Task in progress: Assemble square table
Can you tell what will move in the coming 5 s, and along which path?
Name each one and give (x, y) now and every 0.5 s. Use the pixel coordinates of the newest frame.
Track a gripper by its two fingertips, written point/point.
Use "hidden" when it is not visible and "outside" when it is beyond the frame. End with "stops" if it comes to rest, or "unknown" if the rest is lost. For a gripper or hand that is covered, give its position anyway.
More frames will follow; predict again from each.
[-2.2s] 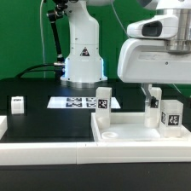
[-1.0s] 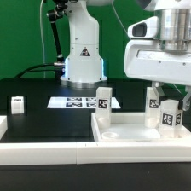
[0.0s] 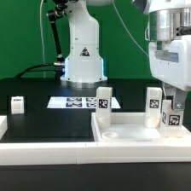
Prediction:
gripper: (172, 105)/(178, 109) (177, 106)/(178, 110) (170, 106)/(185, 114) (155, 100)/(187, 108) (149, 95)/(187, 98) (131, 96)/(166, 96) (126, 95)/(161, 95) (110, 99)/(140, 97) (94, 96)/(124, 93) (37, 89)/(67, 86) (39, 90)/(68, 87)

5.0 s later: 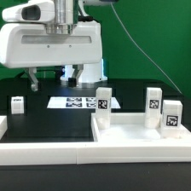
gripper: (39, 90)/(68, 87) (30, 93)/(56, 90) (30, 93)/(55, 90) (22, 95)/(47, 92) (11, 99)/(36, 95) (7, 102)/(34, 97) (11, 105)/(37, 101) (8, 105)/(34, 103) (3, 108)/(29, 105) (3, 110)/(28, 107) (10, 110)/(23, 108)

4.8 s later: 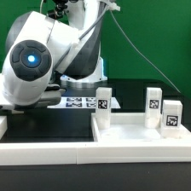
white table leg: (18, 105) (19, 105) (28, 101) (36, 97) (44, 93) (47, 98) (50, 100) (56, 101) (68, 100) (79, 99) (82, 101)
gripper: (6, 110)/(25, 108) (13, 110)/(24, 108) (26, 102)/(38, 101) (28, 102)/(40, 100) (44, 93)/(56, 92) (45, 97)/(58, 96) (44, 95)/(57, 95) (55, 93)/(69, 93) (61, 93)/(75, 93) (79, 89)/(94, 89) (73, 91)/(88, 91)

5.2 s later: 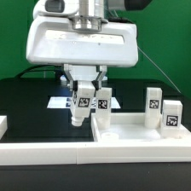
white table leg: (82, 102) (85, 102) (97, 103) (102, 103) (108, 104) (110, 105) (110, 107) (110, 107) (109, 110) (112, 110) (114, 110)
gripper: (76, 90)/(92, 90) (79, 90)/(95, 90) (95, 91)/(111, 90) (93, 91)/(110, 90) (102, 92)/(119, 90) (103, 93)/(119, 92) (99, 93)/(116, 92) (106, 94)/(123, 93) (102, 94)/(119, 95) (107, 96)/(123, 97) (107, 93)/(124, 93)

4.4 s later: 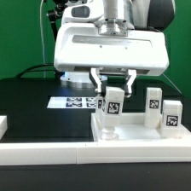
white table leg: (172, 119) (172, 119) (172, 119) (172, 119) (171, 119) (169, 119) (163, 119) stops
white table leg: (112, 110) (114, 110) (114, 110) (113, 111) (112, 115) (110, 118) (106, 118) stops
white square tabletop: (143, 128) (143, 128) (143, 128) (143, 128) (142, 128) (140, 128) (135, 128) stops
gripper: (105, 95)/(122, 96) (108, 92)/(125, 92) (107, 94)/(124, 94) (106, 97)/(122, 97) (106, 99)/(122, 98) (104, 105)/(120, 105) (99, 104)/(115, 105) (89, 104)/(124, 106) (87, 99)/(124, 101) (95, 105)/(131, 104) (95, 108)/(131, 103)

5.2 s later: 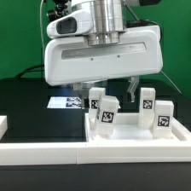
white table leg: (163, 119) (163, 119) (164, 119) (168, 119) (171, 118) (172, 118) stops
white table leg: (107, 118) (104, 117) (103, 117) (104, 118) (106, 117) (108, 117) (109, 117) (112, 117) stops
white square tabletop: (135, 128) (135, 128) (136, 128) (140, 128) (142, 127) stops
gripper: (90, 107)/(125, 103) (91, 106)/(113, 104) (94, 106)/(110, 104) (95, 106)/(112, 105) (99, 106)/(112, 106) (103, 105)/(111, 106) (105, 104)/(110, 106) (112, 104)/(112, 107) (113, 104)/(115, 109) (106, 104)/(123, 108) (98, 104)/(128, 107)

